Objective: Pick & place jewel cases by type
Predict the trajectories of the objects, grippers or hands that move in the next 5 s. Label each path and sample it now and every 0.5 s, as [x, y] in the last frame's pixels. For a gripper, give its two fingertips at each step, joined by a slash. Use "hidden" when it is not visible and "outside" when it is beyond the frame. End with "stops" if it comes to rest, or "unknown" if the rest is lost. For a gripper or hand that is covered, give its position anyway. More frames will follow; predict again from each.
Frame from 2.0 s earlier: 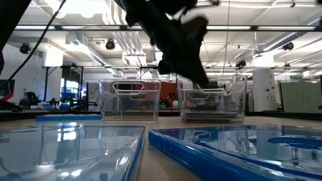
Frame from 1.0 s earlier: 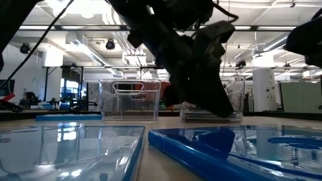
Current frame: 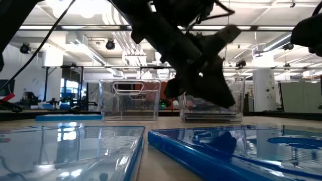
clear slim jewel case: [281, 128] [281, 128] [278, 128] [263, 128] [243, 114] [230, 110] [222, 117] [213, 123] [212, 126] [207, 112] [198, 98]
blue disc case: [68, 151] [68, 151] [67, 151] [56, 151] [44, 151] [40, 151] stops
blue disc case: [262, 150] [262, 150] [261, 151] [248, 152] [235, 152] [231, 152] stops
robot's left gripper: [228, 102]/[231, 101] [223, 124]/[226, 123] [222, 131]/[225, 129] [198, 141]/[200, 140] [182, 136]/[183, 136] [175, 134]/[176, 134] [165, 120]/[165, 120] [153, 129]/[153, 130] [168, 129]/[169, 129] [157, 137]/[157, 137] [152, 144]/[153, 144]
robot's right gripper: outside outside outside [285, 114]/[311, 127] [257, 87]/[277, 103] [236, 60]/[252, 77] [230, 49]/[245, 68] [248, 96]/[269, 109] [245, 128]/[268, 139] [229, 99]/[247, 112] [198, 68]/[212, 85]

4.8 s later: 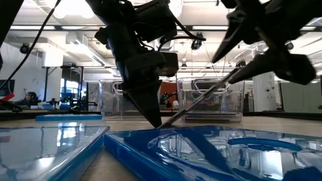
clear slim jewel case: [199, 99] [196, 97] [197, 93] [200, 89] [202, 91] [205, 92] [209, 105] [211, 113] stops
blue disc case: [69, 118] [69, 118] [69, 118] [69, 118] [69, 118] [69, 118] [69, 118] [69, 118] [69, 118] [68, 118] [81, 120]
robot's left gripper: [149, 146]/[150, 146] [154, 140]/[154, 140] [161, 130]/[161, 129] [148, 90]/[149, 89] [143, 39]/[144, 37] [141, 35]/[142, 33] [125, 50]/[127, 49] [96, 71]/[97, 70] [72, 92]/[73, 93] [70, 114]/[71, 115] [57, 125]/[58, 125]
robot's right gripper: [212, 66]/[227, 83] [197, 67]/[212, 85] [202, 76]/[205, 81] [222, 62]/[223, 63] [225, 20]/[226, 21] [220, 64]/[221, 65] [219, 72]/[231, 79] [247, 39]/[260, 52] [284, 69]/[299, 82] [273, 67]/[291, 80] [281, 69]/[297, 81]

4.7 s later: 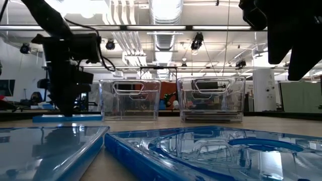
blue disc case: [67, 118] [89, 121] [111, 123] [120, 124] [134, 125] [142, 125] [139, 126] [150, 103] [149, 101] [169, 36] [144, 65]
blue disc case: [231, 152] [231, 152] [231, 152] [231, 152] [234, 152] [241, 151] [245, 151] stops
clear plastic bin: [130, 100] [134, 100] [138, 100] stops
robot's left gripper: [61, 125]/[62, 125] [71, 121]/[72, 120] [128, 118]/[130, 115] [150, 87]/[151, 85] [90, 122]/[91, 122] [93, 122]/[95, 121] [106, 128]/[107, 127] [105, 134]/[106, 133] [112, 126]/[113, 124] [103, 71]/[104, 69] [106, 56]/[107, 53]
robot's right gripper: [273, 66]/[290, 79] [282, 65]/[297, 77] [255, 53]/[273, 67] [201, 62]/[221, 77] [180, 88]/[202, 104] [177, 113]/[203, 129] [163, 121]/[189, 139] [150, 78]/[168, 96] [152, 92]/[162, 101] [175, 37]/[175, 37] [146, 60]/[147, 62]

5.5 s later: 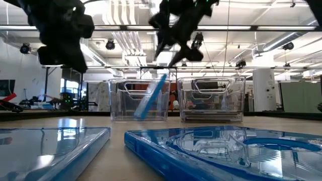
clear slim jewel case: [211, 113] [215, 113] stops
blue disc case: [151, 98] [145, 110] [140, 117] stops
blue disc case: [40, 152] [40, 152] [41, 152] [42, 151] [54, 141] [62, 133] [68, 123] [61, 99] [64, 97] [152, 30] [148, 57]
blue disc case: [245, 151] [245, 151] [245, 151] [245, 151] [245, 151] [239, 152] [237, 148] [242, 138] stops
robot's left gripper: [85, 69]/[86, 67] [74, 77]/[74, 75] [37, 68]/[33, 63] outside [94, 97]/[93, 96] [43, 127]/[43, 126] [28, 144]/[27, 143] [27, 143]/[26, 141] [45, 130]/[44, 128] [76, 93]/[76, 91] [79, 91]/[79, 89]
robot's right gripper: [156, 61]/[166, 70] [167, 42]/[181, 54] [253, 11]/[265, 41] [256, 74]/[273, 91] [180, 58]/[209, 77] [120, 121]/[147, 137] [80, 106]/[101, 127] [76, 66]/[92, 86] [88, 81]/[93, 87] [154, 28]/[155, 29] [151, 57]/[163, 67]

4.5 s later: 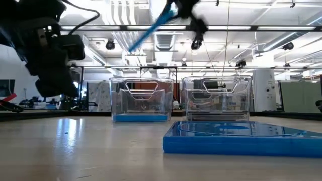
blue disc case: [152, 30] [148, 57] [144, 85] [140, 112] stops
blue disc case: [242, 138] [242, 138] [242, 138] [242, 138] [201, 116] [215, 131] [236, 147] [233, 148] [229, 120] [242, 108] [233, 71]
robot's left gripper: [76, 93]/[76, 91] [79, 91]/[79, 89] [85, 79]/[84, 75] [119, 111]/[118, 108] [129, 142]/[129, 140] [116, 149]/[116, 147] [130, 137]/[131, 134] [150, 139]/[151, 136] [124, 168]/[123, 166] [131, 164]/[131, 162] [126, 129]/[126, 127]
robot's right gripper: [154, 28]/[155, 29] [151, 57]/[163, 67] [247, 42]/[272, 54] [267, 111]/[311, 130] [221, 115]/[254, 144] [168, 37]/[186, 69] [219, 63]/[245, 89] [293, 126]/outside [209, 50]/[239, 90] [189, 63]/[217, 97] [217, 59]/[217, 60]

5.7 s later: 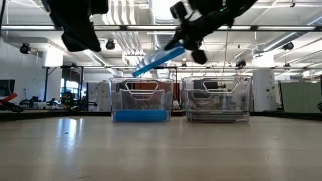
blue disc case: [159, 60] [137, 98] [140, 106] stops
robot's left gripper: [101, 46]/[100, 43] [93, 63]/[93, 62] [95, 48]/[95, 45] [87, 23]/[87, 21] [90, 15]/[89, 12] [85, 33]/[84, 31] [82, 52]/[81, 50] [80, 47]/[79, 44] [80, 51]/[79, 49] stops
robot's right gripper: [165, 50]/[165, 50] [144, 78]/[151, 84] [158, 30]/[163, 36] [221, 2]/[223, 9] outside [266, 9]/[259, 18] [264, 38]/[258, 44] [264, 34]/[258, 41] [263, 41]/[257, 48] [255, 45]/[252, 51] [252, 48]/[249, 51]

